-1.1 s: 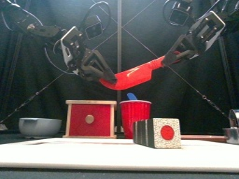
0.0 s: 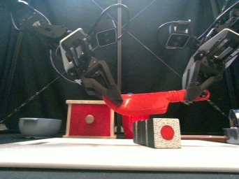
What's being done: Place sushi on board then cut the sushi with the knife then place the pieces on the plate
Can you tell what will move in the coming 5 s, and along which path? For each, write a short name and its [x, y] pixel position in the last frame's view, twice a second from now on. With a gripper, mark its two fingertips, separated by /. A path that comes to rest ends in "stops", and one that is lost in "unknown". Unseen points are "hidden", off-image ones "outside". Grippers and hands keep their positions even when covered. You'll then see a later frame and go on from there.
red plastic knife: [153, 102] [152, 106] [153, 109] [154, 115] [155, 130] [152, 129] [154, 100] [157, 105] [159, 116] [160, 130] [158, 122]
left gripper: [121, 104]/[118, 102] [121, 108]/[118, 107] [121, 111]/[118, 109] [121, 117]/[118, 115] [120, 131]/[118, 129] [119, 130]/[117, 128] [122, 101]/[119, 100] [124, 106]/[121, 104] [123, 118]/[121, 117] [122, 132]/[119, 130] [122, 124]/[119, 122]
right gripper: [187, 102]/[185, 104] [186, 107]/[183, 108] [187, 110]/[184, 111] [188, 119]/[185, 119] [189, 135]/[186, 133] [183, 132]/[180, 131] [189, 104]/[186, 104] [193, 107]/[190, 108] [197, 120]/[193, 119] [198, 135]/[194, 133] [195, 128]/[191, 127]

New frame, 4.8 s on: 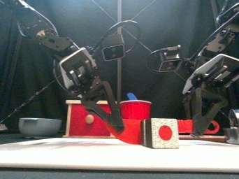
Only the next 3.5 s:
red plastic knife: [159, 130] [156, 112] [158, 101] [159, 104] [162, 116] [167, 127] [169, 112] [174, 80]
toy sushi piece with red center: [162, 133] [162, 133] [162, 133] [162, 133] [163, 133] [167, 133] [172, 134] [173, 134]
left gripper: [121, 132]/[119, 130] [122, 113]/[119, 111] [124, 103]/[121, 102] [126, 107]/[123, 105] [125, 119]/[122, 117] [124, 129]/[121, 128] [124, 115]/[121, 113] [136, 77]/[125, 80]
right gripper: [197, 136]/[192, 135] [194, 116]/[189, 116] [197, 104]/[193, 105] [202, 107]/[197, 107] [207, 121]/[201, 120] [215, 133]/[209, 132] [219, 117]/[212, 117] [217, 83]/[212, 85]

